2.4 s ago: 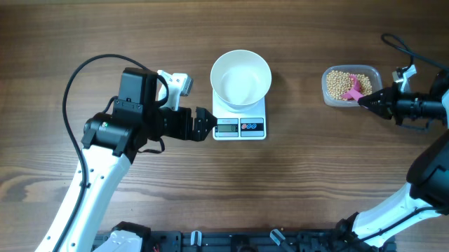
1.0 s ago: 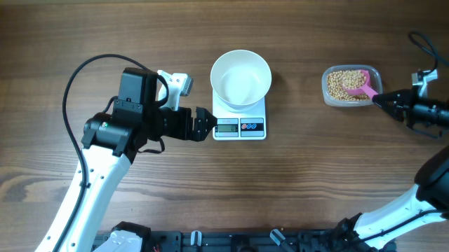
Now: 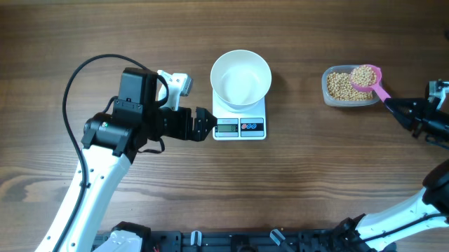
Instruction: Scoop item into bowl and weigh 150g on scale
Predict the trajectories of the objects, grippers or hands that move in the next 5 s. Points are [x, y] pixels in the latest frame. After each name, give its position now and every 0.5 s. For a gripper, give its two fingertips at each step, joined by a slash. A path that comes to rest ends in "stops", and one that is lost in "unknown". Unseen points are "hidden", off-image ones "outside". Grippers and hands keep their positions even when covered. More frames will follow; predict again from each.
pink plastic scoop: [369, 82] [311, 71] [281, 67] [271, 66] [261, 66] [254, 64] [250, 62] [277, 61] [368, 69] [361, 86] [365, 84]
robot's right gripper: [386, 102]/[386, 102] [335, 84]/[335, 85] [285, 77]/[285, 77] [268, 77]/[269, 77] [267, 81]/[267, 81] [266, 74]/[266, 74] [266, 72]/[266, 72] [293, 65]/[294, 65] [377, 92]/[377, 92] [359, 101]/[359, 101] [366, 101]/[367, 101]

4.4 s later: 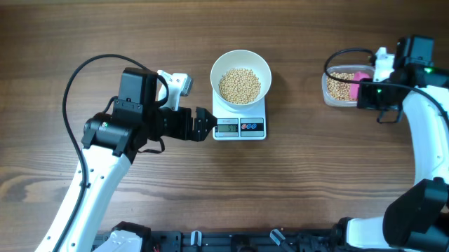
pink plastic scoop: [360, 87] [366, 84] [361, 86] [355, 88] [352, 89] [355, 85] [357, 82] [337, 70] [263, 74] [257, 64] [254, 60]
robot's right gripper: [363, 99]/[364, 100] [366, 101]/[366, 101] [353, 103]/[353, 103] [351, 102]/[351, 103] [359, 103]/[360, 103] [369, 99]/[369, 99] [374, 102]/[374, 102] [351, 89]/[351, 90] [285, 87]/[285, 87] [273, 78]/[273, 78] [269, 75]/[269, 75]

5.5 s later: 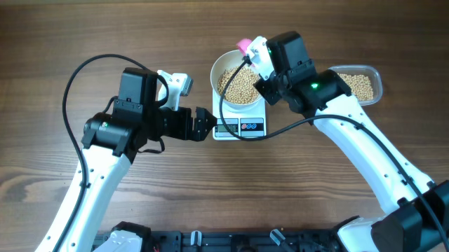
pink plastic scoop: [250, 56] [320, 67] [374, 77] [360, 82] [345, 87] [349, 87] [354, 86] [353, 88] [315, 76] [269, 61] [251, 67]
robot's right gripper: [265, 73]/[266, 73] [330, 64]/[331, 64] [380, 97]/[381, 97] [374, 97]/[374, 97] [344, 99]/[345, 99] [358, 98]/[358, 98] [370, 98]/[371, 99] [375, 106]/[375, 106] [336, 93]/[336, 93] [277, 73]/[277, 73] [261, 79]/[262, 79]

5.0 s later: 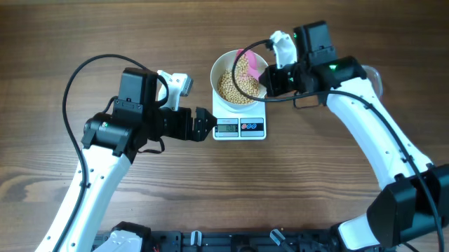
pink plastic scoop: [251, 67] [256, 67] [257, 67] [254, 64] [253, 60] [245, 57] [311, 66] [360, 73] [366, 80] [350, 88] [352, 87]
robot's right gripper: [261, 79]/[262, 79] [267, 82]/[268, 82] [267, 80]/[268, 80] [266, 77]/[266, 76] [271, 73]/[272, 73] [263, 71]/[263, 71] [320, 67]/[321, 67] [376, 89]/[377, 89] [370, 96]/[371, 96] [349, 101]/[349, 101] [355, 101]/[355, 101]

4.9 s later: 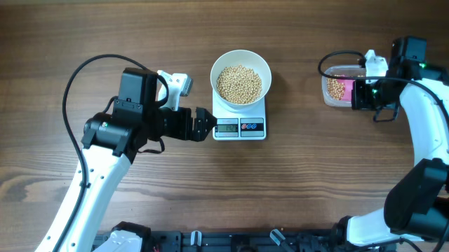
pink plastic scoop: [350, 88] [358, 85] [364, 72] [313, 56] [268, 50] [255, 57] [251, 58] [250, 62] [249, 67] stops
robot's right gripper: [354, 101]/[354, 101] [370, 98]/[370, 99] [381, 94]/[381, 94] [338, 76]/[338, 76] [283, 70]/[284, 70] [272, 71]/[272, 71] [268, 74]/[268, 74] [265, 82]/[266, 82] stops

